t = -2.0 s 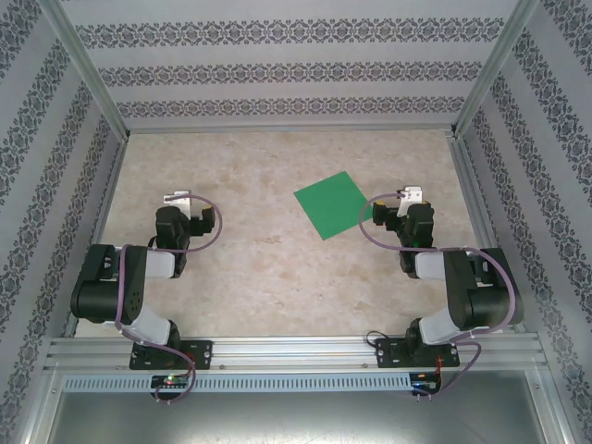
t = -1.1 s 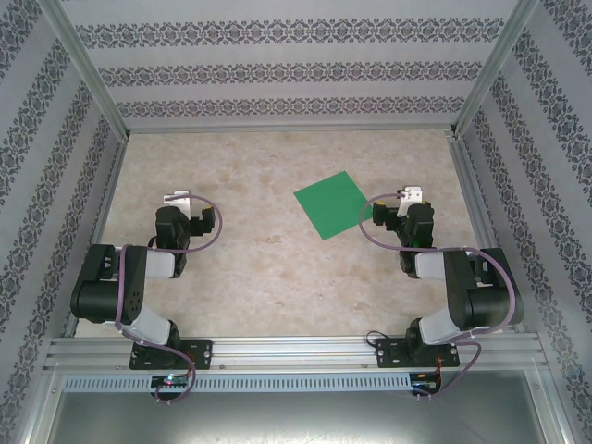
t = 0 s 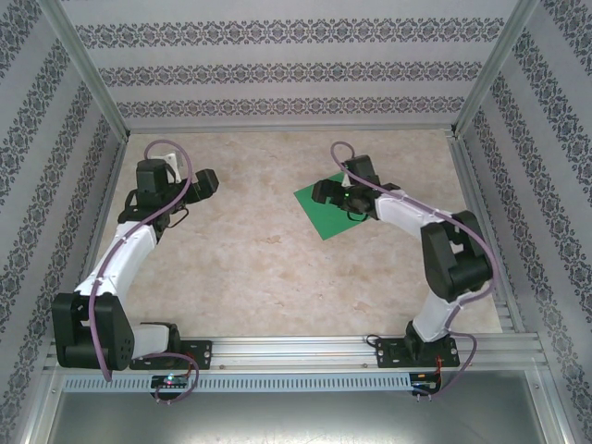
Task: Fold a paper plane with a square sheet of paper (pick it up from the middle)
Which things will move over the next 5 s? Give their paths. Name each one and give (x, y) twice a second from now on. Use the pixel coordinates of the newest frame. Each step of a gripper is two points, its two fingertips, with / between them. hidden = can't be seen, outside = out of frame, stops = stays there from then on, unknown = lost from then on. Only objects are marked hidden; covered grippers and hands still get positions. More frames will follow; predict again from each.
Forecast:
green paper sheet: (335, 204) (333, 207) (329, 215) (320, 235) (318, 239) (328, 247) (329, 249) (329, 249) (327, 248) (323, 247) (284, 224)
robot's left gripper: (184, 185)/(213, 177) (201, 196)/(227, 187) (218, 202)/(243, 192) (222, 207)/(245, 194) (227, 211)/(248, 197) (229, 214)/(250, 199) (233, 215)/(253, 200) (233, 215)/(254, 200) (233, 215)/(254, 200) (237, 217)/(257, 202) (250, 226)/(263, 211)
robot's right gripper: (318, 194)/(343, 201) (309, 200)/(334, 207) (299, 221)/(325, 228) (295, 225)/(323, 231) (307, 217)/(334, 223) (320, 237)/(348, 244) (315, 242)/(346, 243) (314, 249)/(344, 249) (315, 249)/(343, 249) (318, 247)/(335, 248) (282, 219)/(291, 225)

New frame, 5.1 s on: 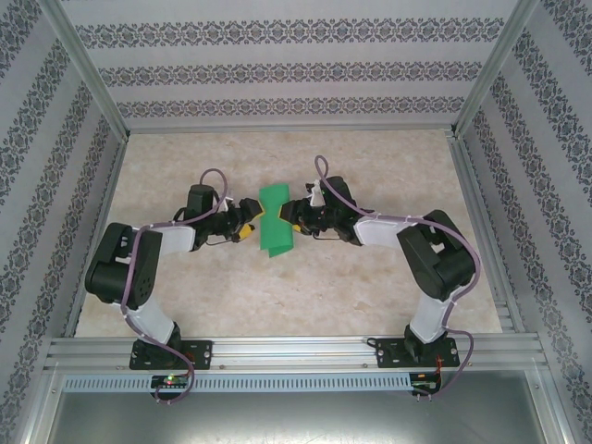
green paper sheet: (276, 219) (275, 221) (276, 222) (289, 234) (299, 246) (299, 249) stops
robot's left gripper: (254, 227)/(265, 212) (265, 221)/(269, 211) (269, 215)/(270, 212) (278, 224)/(278, 223) (297, 234)/(297, 234) (295, 243)/(296, 243) (291, 248)/(293, 246) (264, 235)/(278, 226) (262, 238)/(278, 229) (268, 239)/(281, 232) (275, 237)/(285, 231)
robot's right gripper: (279, 215)/(286, 221) (278, 215)/(284, 223) (279, 217)/(285, 225) (287, 228)/(302, 238) (305, 228)/(325, 238) (307, 244)/(323, 251) (304, 247)/(316, 253) stops

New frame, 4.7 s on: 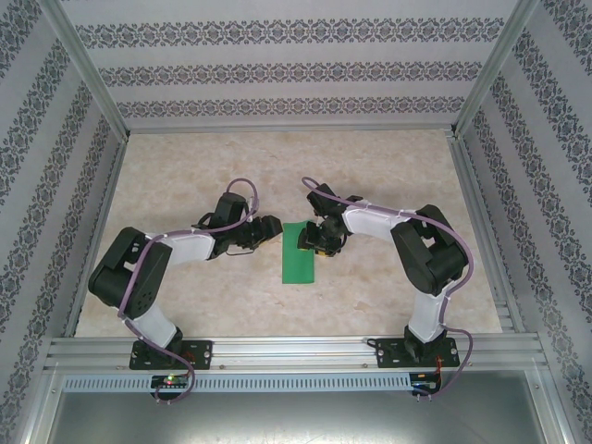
robot's left gripper: (272, 236)/(283, 230) (276, 237)/(285, 231) (280, 238)/(287, 233) (284, 238)/(289, 234) (290, 239)/(293, 238) (290, 245)/(291, 244) stops
robot's right gripper: (304, 251)/(318, 255) (303, 252)/(318, 256) (303, 252)/(318, 256) (303, 252)/(318, 256) (303, 252)/(318, 256) (303, 252)/(318, 256) (301, 249)/(317, 253) (306, 229)/(309, 230) (299, 244)/(299, 244) (300, 249)/(300, 249) (311, 253)/(312, 253)

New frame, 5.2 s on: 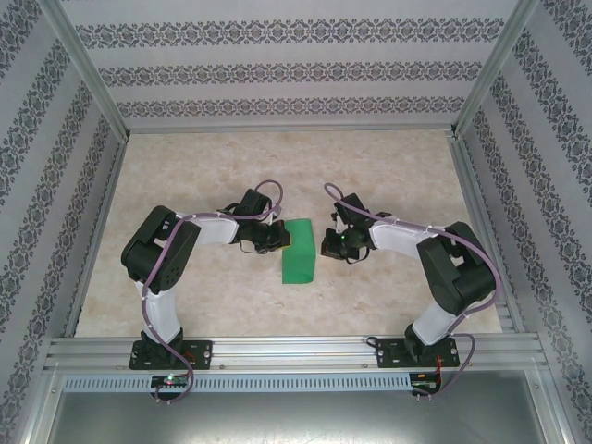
robot's right gripper: (324, 254)/(324, 254) (300, 245)/(300, 245) (324, 241)/(324, 241) (302, 235)/(302, 235) (321, 224)/(321, 224) (301, 230)/(302, 230) (324, 219)/(325, 219) (307, 255)/(307, 255) (308, 261)/(308, 261) (313, 268)/(313, 268) (301, 269)/(302, 269)

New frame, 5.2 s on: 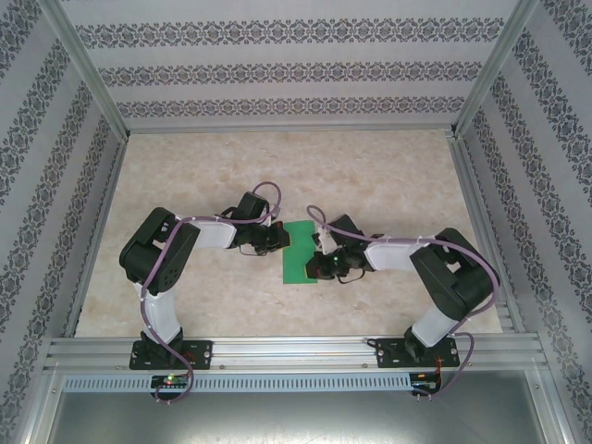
green paper sheet: (299, 253) (296, 253) (275, 258) stops
robot's left gripper: (288, 249)/(289, 249) (286, 246)/(286, 246) (264, 252)/(264, 251) (269, 248)/(270, 248) (283, 238)/(284, 238) (284, 242)/(285, 241) (284, 242)/(284, 242) (283, 243)/(284, 242) (284, 243)/(284, 243) (285, 240)/(286, 240) (293, 242)/(293, 242)
robot's right gripper: (306, 276)/(307, 276) (314, 274)/(314, 274) (293, 246)/(293, 246) (283, 255)/(283, 255) (284, 256)/(284, 256) (285, 256)/(285, 256) (285, 257)/(286, 257) (290, 268)/(290, 268) (298, 286)/(298, 286) (288, 264)/(288, 264) (289, 266)/(289, 266)

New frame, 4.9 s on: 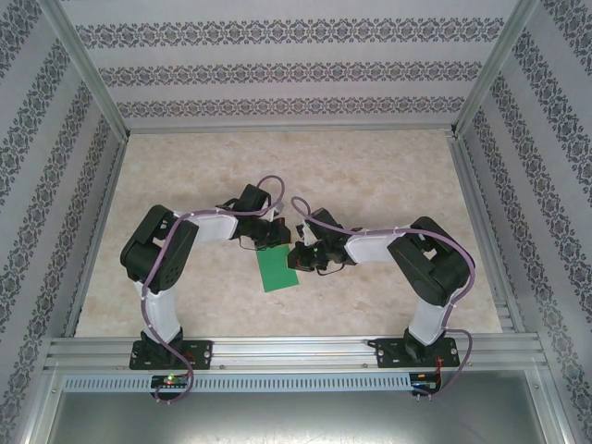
green paper sheet: (275, 258) (276, 259) (278, 264) (278, 265) (278, 265) (275, 262) (279, 254) (284, 247) (287, 242) stops
robot's left gripper: (291, 242)/(291, 242) (292, 243)/(292, 243) (284, 235)/(284, 235) (268, 218)/(268, 218) (284, 230)/(284, 230) (235, 207)/(255, 197) (204, 229)/(230, 214) (213, 236)/(238, 221) (232, 251)/(255, 237) (251, 258)/(275, 246) (258, 262)/(276, 251)
robot's right gripper: (289, 266)/(289, 266) (290, 267)/(290, 267) (294, 270)/(294, 270) (294, 272)/(294, 272) (294, 272)/(294, 272) (279, 250)/(283, 251) (267, 242)/(273, 242) (289, 223)/(298, 225) (290, 218)/(304, 221) stops

